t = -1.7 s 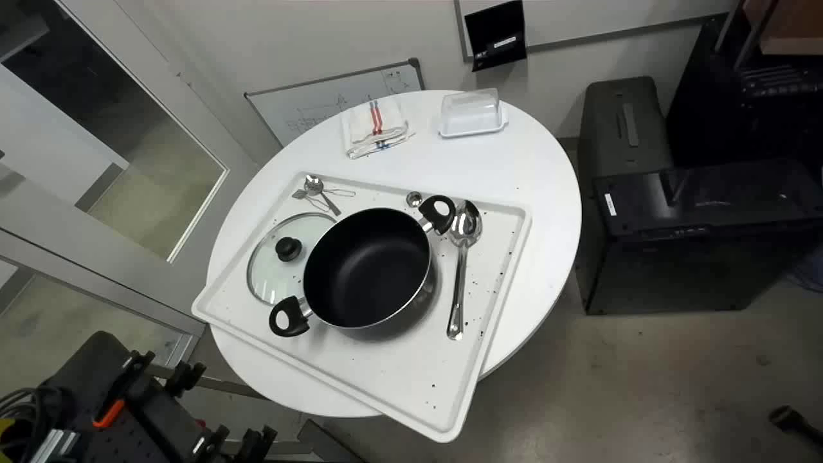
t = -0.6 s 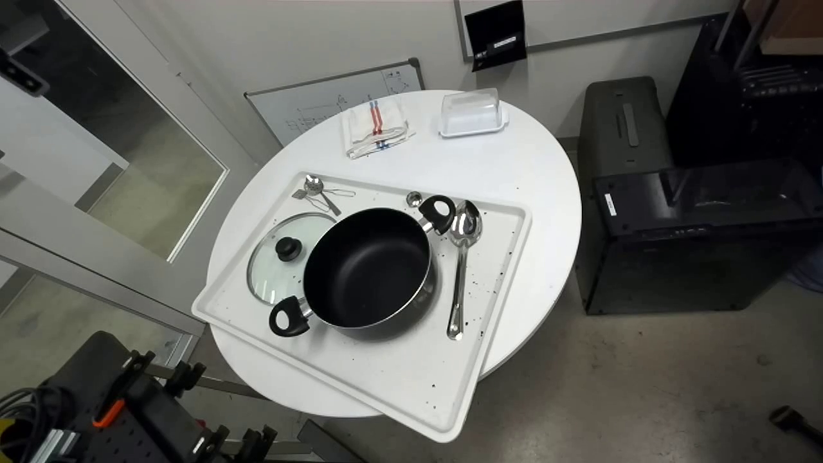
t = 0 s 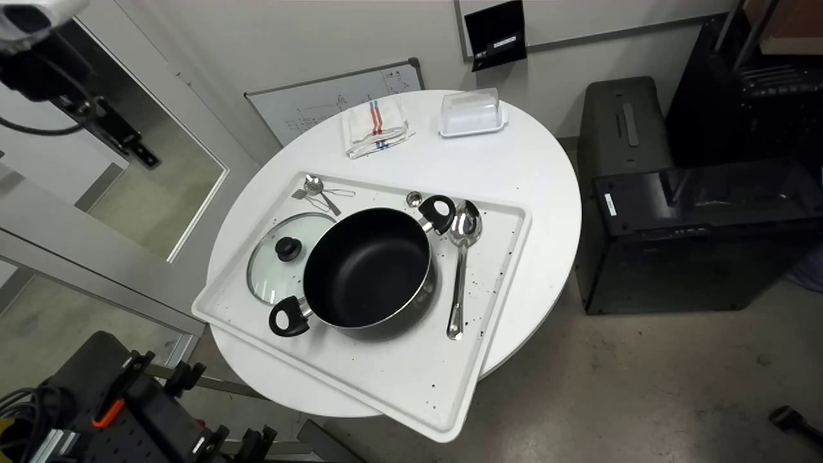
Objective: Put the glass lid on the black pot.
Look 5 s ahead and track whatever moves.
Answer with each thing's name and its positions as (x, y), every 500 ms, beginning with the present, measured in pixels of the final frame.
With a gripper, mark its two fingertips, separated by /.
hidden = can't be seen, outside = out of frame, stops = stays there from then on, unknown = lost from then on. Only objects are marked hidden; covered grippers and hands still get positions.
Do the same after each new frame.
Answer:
glass lid with black knob: (294, 260) (294, 260) (294, 260) (294, 260) (294, 260) (294, 260) (293, 260) (291, 258) (282, 251) (267, 238) (267, 236)
gripper: (158, 164)/(136, 151) (215, 206)/(192, 195) (252, 234)/(229, 223) (276, 244)/(253, 234) (289, 246)/(266, 238) (298, 248)/(275, 239) (296, 250)/(282, 245) (294, 248)/(282, 243) (284, 241)/(271, 236) (268, 225)/(255, 220) (263, 223)/(250, 218)

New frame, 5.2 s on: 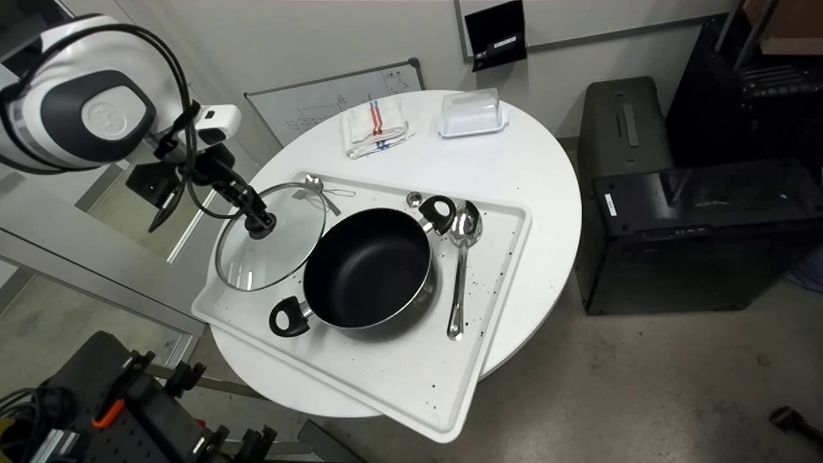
glass lid with black knob: (270, 237) (309, 245) (331, 255) (349, 264) (356, 264) (363, 265) stops
gripper: (271, 225)/(259, 218) (311, 235)/(300, 224) (340, 253)/(331, 237) (349, 258)/(342, 239) (355, 260)/(348, 241) (364, 261)/(357, 243) stops

